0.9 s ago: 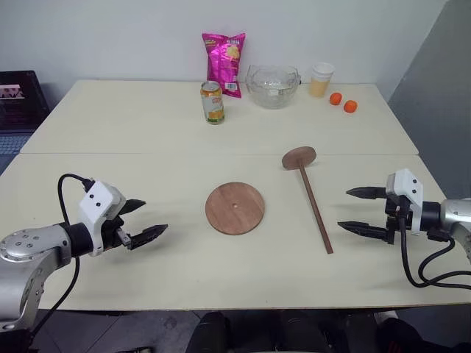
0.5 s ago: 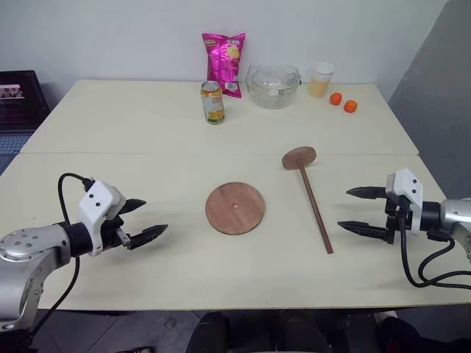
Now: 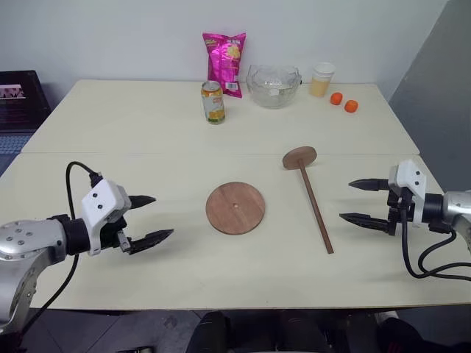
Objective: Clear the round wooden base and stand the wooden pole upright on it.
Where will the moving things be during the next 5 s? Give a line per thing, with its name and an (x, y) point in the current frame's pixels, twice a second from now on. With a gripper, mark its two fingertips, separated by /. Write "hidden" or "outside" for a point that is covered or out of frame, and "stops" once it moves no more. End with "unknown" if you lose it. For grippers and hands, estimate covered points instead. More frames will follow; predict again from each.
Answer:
wooden pole with round top: (307, 184) (307, 184) (307, 184) (307, 184) (305, 182) (298, 174) (283, 151) (244, 132) (229, 138) (221, 147) (219, 153)
left gripper: (156, 199)/(174, 230) (209, 193)/(220, 232) (225, 195)/(236, 233) (233, 198)/(244, 235) (232, 199)/(243, 236) (221, 197)/(232, 234) (202, 195)/(214, 229) (172, 202)/(190, 233) (166, 208)/(183, 239) (171, 209)/(187, 240) (173, 210)/(188, 242)
right gripper: (348, 184)/(339, 215) (336, 163)/(325, 189) (326, 180)/(310, 194) (306, 179)/(296, 189) (300, 181)/(292, 188) (294, 172)/(287, 178) (279, 152)/(274, 157) (235, 137)/(230, 144) (221, 141)/(216, 148) (215, 148)/(210, 155) (213, 155)/(208, 162)

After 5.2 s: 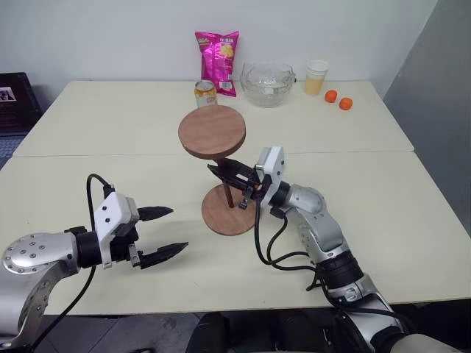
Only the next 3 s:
left gripper: (174, 210)/(188, 243) (175, 211)/(190, 244) (176, 211)/(190, 244) (176, 211)/(191, 244) (176, 209)/(191, 241) (177, 204)/(193, 236) (178, 199)/(195, 231)
right gripper: (213, 157)/(208, 165) (213, 157)/(208, 164) (213, 160)/(208, 167) (216, 162)/(211, 169) (221, 167)/(215, 177) (229, 175)/(219, 194) (237, 184)/(223, 211)

